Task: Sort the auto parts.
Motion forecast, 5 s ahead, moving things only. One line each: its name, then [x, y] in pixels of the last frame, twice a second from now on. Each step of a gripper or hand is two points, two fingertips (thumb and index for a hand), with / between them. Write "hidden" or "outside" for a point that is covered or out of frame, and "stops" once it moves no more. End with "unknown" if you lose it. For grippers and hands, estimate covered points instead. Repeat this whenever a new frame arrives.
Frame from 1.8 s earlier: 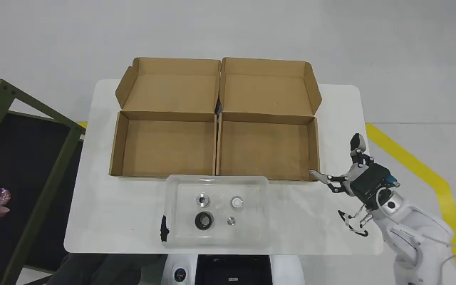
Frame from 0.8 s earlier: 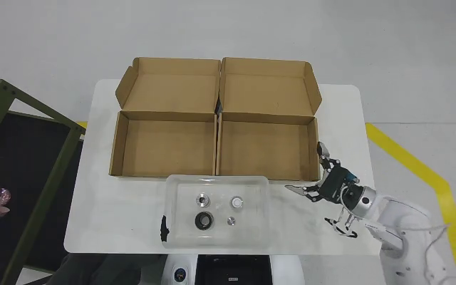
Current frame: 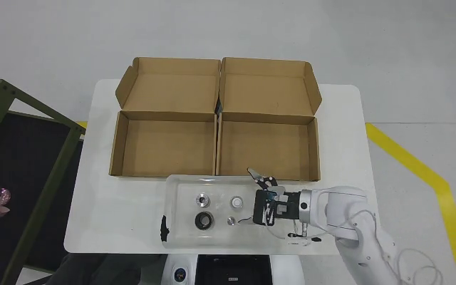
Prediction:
small white bottle: [237, 203] [237, 203] [237, 203] [237, 203] [237, 202] [228, 200] [227, 185] [237, 163] [243, 144] [239, 139] [239, 135]
robot's right gripper: [240, 224]/[247, 170] [233, 234]/[236, 181] [233, 235]/[234, 184] [230, 221]/[232, 187] [230, 208]/[231, 194] [223, 208]/[224, 192] [221, 195]/[222, 177] [232, 168]/[236, 151] [238, 149]/[242, 134] [233, 142]/[237, 130] [232, 138]/[237, 127]

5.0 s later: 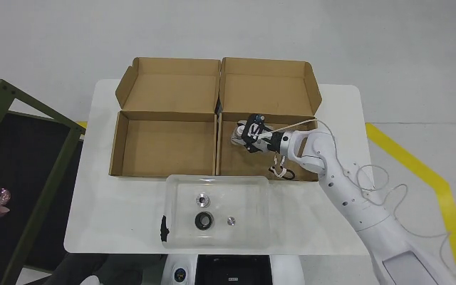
small silver-capped vial: [232, 222] [232, 222] [232, 222] [232, 222] hidden hidden hidden hidden hidden [225, 208] [226, 192]
robot's right gripper: [232, 138]/[237, 127] [230, 148]/[243, 116] [233, 163]/[246, 117] [229, 206]/[234, 150] [227, 227]/[228, 177] [231, 236]/[228, 189] [234, 234]/[230, 196] [230, 231]/[227, 207] [225, 223]/[224, 218] [223, 210]/[222, 205] [224, 195]/[224, 190]

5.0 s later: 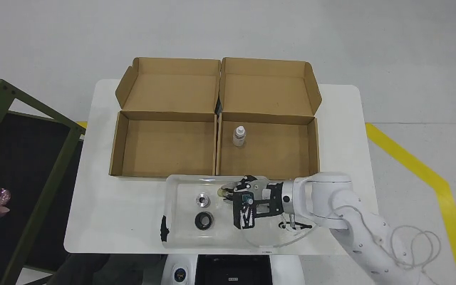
small silver-capped vial: [226, 192] [235, 172] [244, 156] [255, 148] hidden hidden hidden [255, 142] stops
robot's right gripper: [224, 195]/[224, 190] [233, 176]/[234, 170] [242, 159]/[242, 153] [250, 150]/[251, 146] [254, 146]/[255, 142] [254, 145]/[255, 141] [249, 151]/[253, 133] [249, 158]/[254, 135] [231, 190]/[232, 164] [210, 211]/[208, 187] [205, 211]/[201, 186]

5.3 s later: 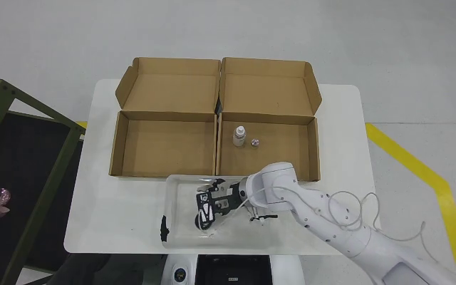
silver metal bushing: [203, 200] hidden hidden hidden hidden [192, 184] [193, 165] [195, 145] [197, 137] stops
white handheld controller: hidden hidden hidden hidden hidden hidden hidden hidden [34, 273] [38, 266] [41, 264]
human hand: outside outside outside outside outside outside outside outside [22, 278]/[50, 269] [24, 269]/[54, 258] [28, 268]/[57, 256]
robot's right gripper: [205, 211]/[201, 187] [204, 209]/[200, 186] [202, 212]/[198, 190] [199, 207]/[196, 195] [190, 207]/[187, 193] [186, 193]/[184, 179] [187, 173]/[187, 158] [189, 150]/[191, 136] [190, 140]/[193, 128] stops

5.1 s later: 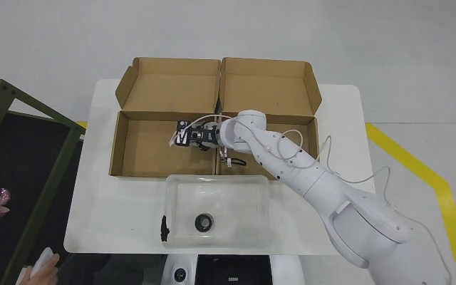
black ring: [204, 223] [204, 223] [204, 223] [204, 223] [204, 223] [204, 223] [204, 223] [203, 223] [201, 221] [196, 216] [193, 205]
white handheld controller: [41, 264] [32, 269] hidden hidden hidden hidden hidden hidden hidden hidden hidden
human hand: [29, 267]/[57, 255] [20, 274]/[48, 260] outside outside outside outside outside outside outside outside outside
robot's right gripper: [191, 141]/[192, 130] [187, 145]/[189, 125] [175, 151]/[175, 127] [175, 181]/[174, 153] [190, 213]/[187, 182] [198, 232]/[194, 201] [205, 238]/[199, 204] [205, 237]/[199, 203] [200, 232]/[195, 209] [196, 227]/[192, 206] [192, 216]/[189, 193]

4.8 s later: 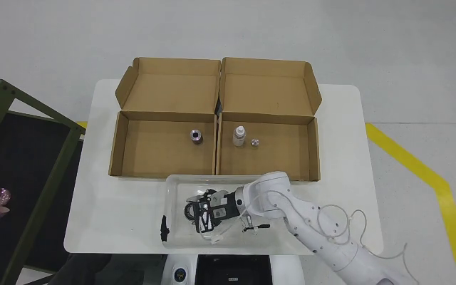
black ring: [194, 211] [191, 195] [188, 180] [187, 161] [190, 149] [191, 150] [193, 152] [194, 153] [194, 153] [194, 153] hidden
robot's right gripper: [193, 222]/[190, 200] [190, 207]/[188, 183] [185, 192]/[185, 167] [184, 172]/[185, 147] [186, 159]/[189, 137] [187, 160]/[189, 140] [188, 161]/[189, 141] [191, 161]/[192, 142] [192, 163]/[192, 142] [182, 160]/[183, 137] [180, 161]/[184, 129]

